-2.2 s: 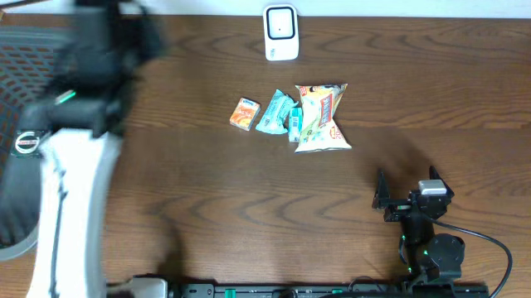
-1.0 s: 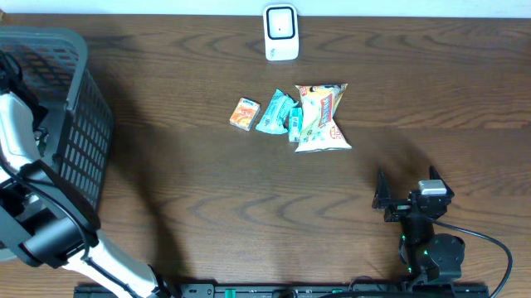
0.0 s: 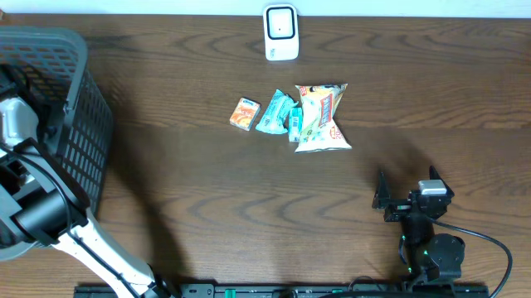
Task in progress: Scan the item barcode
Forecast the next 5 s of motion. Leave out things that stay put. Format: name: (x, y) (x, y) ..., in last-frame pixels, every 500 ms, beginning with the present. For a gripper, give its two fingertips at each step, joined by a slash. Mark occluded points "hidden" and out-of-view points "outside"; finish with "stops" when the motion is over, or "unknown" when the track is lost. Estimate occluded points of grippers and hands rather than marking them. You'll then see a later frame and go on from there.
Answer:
robot's left gripper: (19, 155)/(32, 120) (25, 154)/(34, 131) (10, 145)/(20, 124) outside (212, 62)/(235, 51) (211, 104)/(237, 101) (173, 105)/(212, 97) (168, 108)/(207, 101) stops

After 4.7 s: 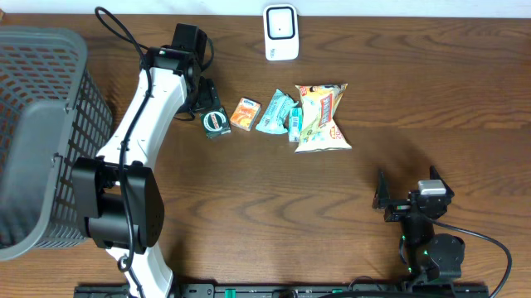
yellow and white snack bag: (322, 118) (322, 118) (322, 118) (322, 118) (322, 118) (322, 118) (322, 118) (322, 118) (322, 119) (323, 119) (334, 117)
robot's right gripper: (381, 170)/(427, 167) (385, 169)/(435, 155) (386, 114)/(441, 98) (328, 108)/(354, 95) (327, 116)/(353, 111) (316, 106)/(343, 101) (329, 111)/(362, 113) (332, 124)/(367, 127) (332, 115)/(367, 118) (322, 111)/(354, 116) (327, 120)/(329, 120)

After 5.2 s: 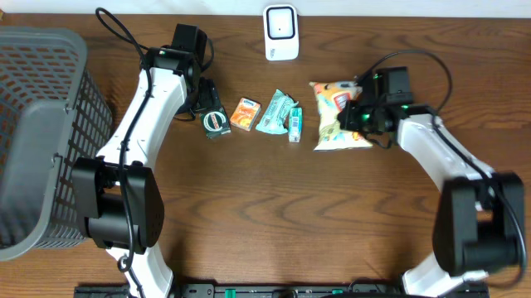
yellow and white snack bag: (340, 116) (372, 102) (392, 110) (371, 131) (362, 132) (362, 132) (362, 132) (362, 132) (362, 132) (359, 133) (364, 127)
robot's right gripper: (342, 115)/(342, 115) (371, 104)/(371, 104) (399, 115)/(399, 115) (360, 122)/(370, 120) (351, 96)/(385, 93) (344, 89)/(388, 86) (376, 81)/(417, 86) (393, 88)/(423, 101) (377, 107)/(399, 126) (358, 110)/(377, 126) (352, 120)/(352, 120)

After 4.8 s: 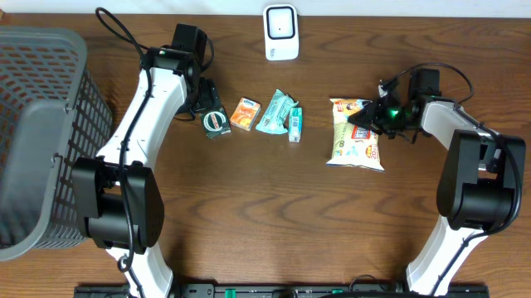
yellow and white snack bag: (356, 134) (375, 118) (364, 128) (355, 132) (354, 131) (358, 132) (352, 126) (339, 115) (336, 111) (350, 117) (357, 118)
robot's right gripper: (352, 120)/(352, 120) (373, 98)/(374, 99) (375, 110)/(375, 110) (302, 120)/(325, 108) (307, 121)/(338, 102) (326, 145)/(358, 128) (348, 136)/(355, 134) (322, 110)/(322, 110) (331, 130)/(331, 130) (357, 98)/(372, 104) (360, 102)/(392, 109)

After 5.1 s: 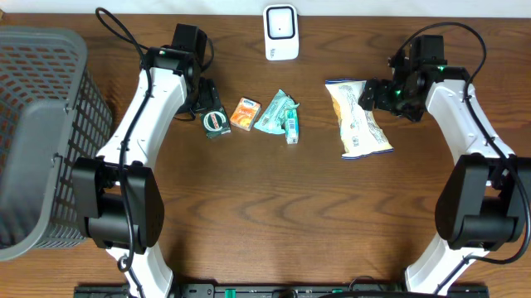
yellow and white snack bag: (358, 118) (355, 118) (349, 115) (335, 100) (305, 60) (295, 52) stops
robot's right gripper: (361, 100)/(393, 107) (350, 103)/(373, 108) (354, 112)/(354, 112) (339, 91)/(339, 91) (306, 42)/(306, 42) (296, 45)/(296, 45) stops

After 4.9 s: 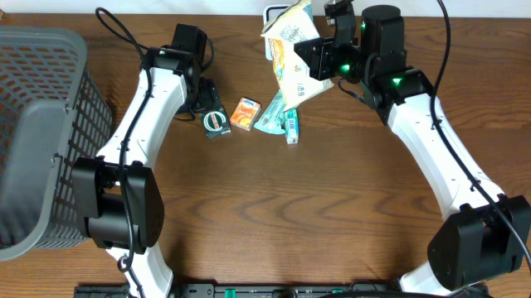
yellow and white snack bag: (296, 54) (309, 59) (373, 83) (370, 118) (352, 118) (357, 118) (361, 107) (341, 98) (339, 121) (344, 129) (344, 129)
robot's right gripper: (298, 47)/(298, 46) (301, 49)/(301, 48) (387, 81)/(387, 81) (367, 115)/(378, 110) (330, 115)/(350, 101) (336, 126)/(368, 107) (355, 115)/(357, 114) (325, 99)/(325, 99) (333, 117)/(333, 117) (357, 100)/(373, 111) (338, 122)/(357, 126)

